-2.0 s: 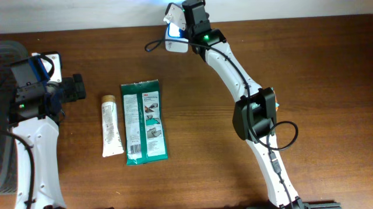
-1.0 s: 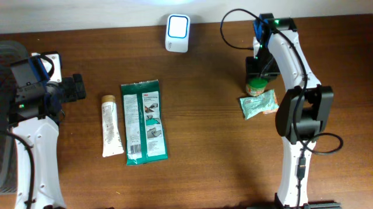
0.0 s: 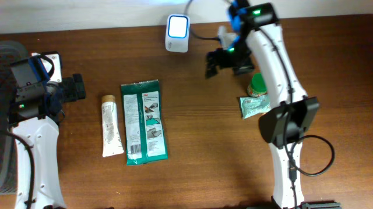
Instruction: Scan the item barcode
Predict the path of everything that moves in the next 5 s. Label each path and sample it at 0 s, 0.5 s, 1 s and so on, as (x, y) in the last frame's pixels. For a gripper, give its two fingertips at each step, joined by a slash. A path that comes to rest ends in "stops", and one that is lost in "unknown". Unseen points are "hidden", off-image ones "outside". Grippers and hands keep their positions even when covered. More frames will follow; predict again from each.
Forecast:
green 3M gloves package: (144, 122) (144, 122) (144, 122) (144, 122) (146, 122) (148, 121) (149, 121) (152, 122) (155, 122) (167, 114) (184, 101)
robot's left gripper: (44, 86)/(79, 82) (44, 86)/(79, 82) (74, 81)/(102, 79) (126, 109)/(126, 109) (126, 119)/(126, 119) (132, 116)/(132, 116) (132, 116)/(132, 116) (132, 116)/(132, 116) (138, 119)/(138, 119) (139, 120)/(139, 120) (139, 120)/(141, 119)
robot's right gripper: (209, 76)/(233, 74) (175, 94)/(197, 88) (175, 99)/(196, 94) (174, 97)/(193, 92) (190, 82)/(201, 81) (188, 91)/(198, 91) (191, 100)/(201, 99) (192, 112)/(203, 110) (171, 122)/(178, 123) (152, 127)/(160, 130) (156, 125)/(156, 125)

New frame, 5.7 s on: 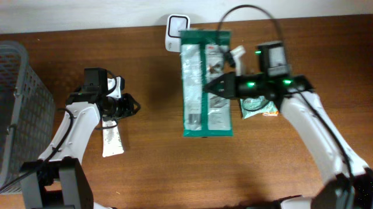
green 3M gloves package: (206, 84) (231, 74) (213, 28) hidden (159, 11) (160, 17) (156, 7) (225, 40) (296, 87) (291, 103) (284, 105)
robot's left gripper: (129, 110)/(138, 107) (121, 112)/(145, 105) stops
robot's right gripper: (205, 89)/(206, 89) (229, 82)/(229, 82) (213, 25)/(213, 25) (175, 3)/(175, 2) (167, 12)/(167, 12) (165, 16)/(165, 16) (168, 18)/(168, 17) (225, 27)/(225, 27) (297, 95)/(298, 95) (289, 111)/(289, 111) (274, 103)/(283, 106)

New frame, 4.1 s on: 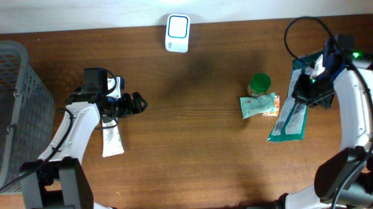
green 3M gloves package: (296, 98) (289, 104) (283, 105) (292, 116) stops
white tube with gold cap: (111, 127) (111, 127) (111, 127) (111, 127) (111, 127) (111, 127) (117, 127) (125, 129) (132, 130) (133, 130) (133, 127)
robot's left gripper: (121, 112)/(145, 105) (121, 112)/(145, 105) (121, 112)/(145, 105) (121, 112)/(145, 105) (121, 112)/(145, 105) (118, 112)/(141, 106) (98, 113)/(98, 113) (111, 121)/(111, 121) (128, 106)/(128, 106) (91, 83)/(91, 83) (87, 86)/(87, 86)
robot's right gripper: (296, 101)/(297, 101) (288, 110)/(288, 110) (271, 104)/(284, 108) (268, 88)/(295, 94) (209, 66)/(234, 68) (189, 67)/(213, 69) (188, 67)/(212, 69) (188, 67)/(212, 69) (188, 77)/(209, 78) (153, 128)/(153, 128) (153, 117)/(153, 117)

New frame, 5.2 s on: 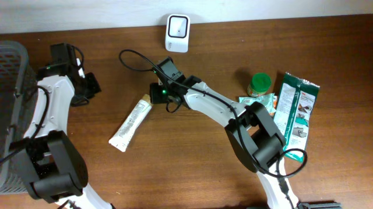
white tube with gold cap: (132, 123) (128, 128) (128, 129) (149, 121) (171, 119) (171, 119) (171, 119) (171, 119) (168, 120) (179, 111) (203, 97)
robot's left gripper: (93, 94)/(93, 94) (88, 94)/(88, 94) (80, 97)/(84, 95) (87, 96)/(88, 96) (96, 97)/(114, 89) (93, 99)/(117, 88) stops
robot's right gripper: (153, 96)/(153, 96) (141, 108)/(153, 109) (124, 135)/(133, 136) (154, 125)/(154, 125) (177, 121)/(182, 119) (187, 108)/(201, 102) (176, 122)/(191, 115) (167, 120)/(180, 118) (163, 123)/(172, 121) (180, 117)/(180, 117) (208, 94)/(208, 94)

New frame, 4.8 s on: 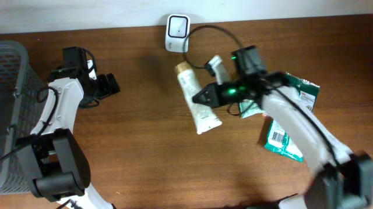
white tube with gold cap: (197, 98) (213, 95) (194, 29) (190, 23) (188, 19) (186, 14) (236, 56) (278, 76) (288, 94) (285, 103) (284, 124)
robot's right gripper: (196, 99)/(196, 99) (211, 96)/(211, 96) (187, 26)/(188, 26) (190, 20)/(191, 20) (192, 23)/(192, 23) (189, 28)/(189, 28) (223, 62)/(224, 62) (280, 75)/(281, 75) (285, 93)/(285, 93) (283, 103)/(283, 103) (275, 109)/(286, 112)

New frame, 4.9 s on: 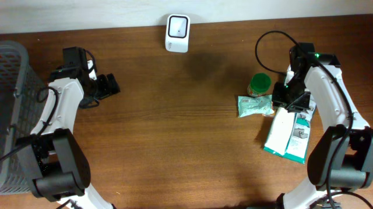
robot's left gripper: (93, 99)/(117, 88) (93, 99)/(117, 88) (93, 99)/(117, 88) (93, 99)/(117, 88) (93, 99)/(117, 88) (93, 99)/(117, 88) (93, 99)/(117, 88) (93, 99)/(117, 88) (99, 80)/(127, 72) (96, 85)/(129, 82) (86, 120)/(122, 120)
robot's right gripper: (274, 107)/(285, 110) (267, 90)/(282, 90) (266, 122)/(302, 114) (275, 109)/(313, 102) (271, 105)/(311, 94) (257, 123)/(290, 115) (252, 129)/(282, 120) stops

